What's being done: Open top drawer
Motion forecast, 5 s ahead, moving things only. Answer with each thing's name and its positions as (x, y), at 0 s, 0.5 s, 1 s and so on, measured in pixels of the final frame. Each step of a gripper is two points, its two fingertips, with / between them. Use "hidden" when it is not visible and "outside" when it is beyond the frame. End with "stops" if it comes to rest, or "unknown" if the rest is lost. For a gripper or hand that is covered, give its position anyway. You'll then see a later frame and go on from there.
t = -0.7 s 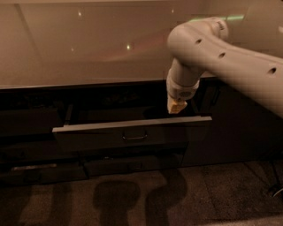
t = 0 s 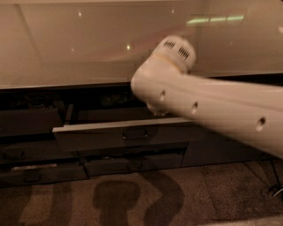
gray drawer with metal handle: (132, 120) (132, 120) (132, 120) (132, 120) (132, 120) (132, 120) (132, 126) (132, 127) (133, 129) (133, 132) (134, 135)
green chip bag: (120, 95) (120, 95) (120, 95) (120, 95) (120, 95) (120, 95) (119, 103) (119, 103) (119, 105) (119, 109) (119, 112)
robot gripper: (158, 124)/(156, 112) (159, 126)/(158, 120) (165, 126)/(164, 122) (165, 126)/(164, 123) (171, 124)/(170, 120) (177, 120)/(177, 117) (174, 121)/(174, 117) (174, 121)/(174, 117) (174, 126)/(173, 114) (173, 134)/(172, 110) (173, 141)/(171, 105)

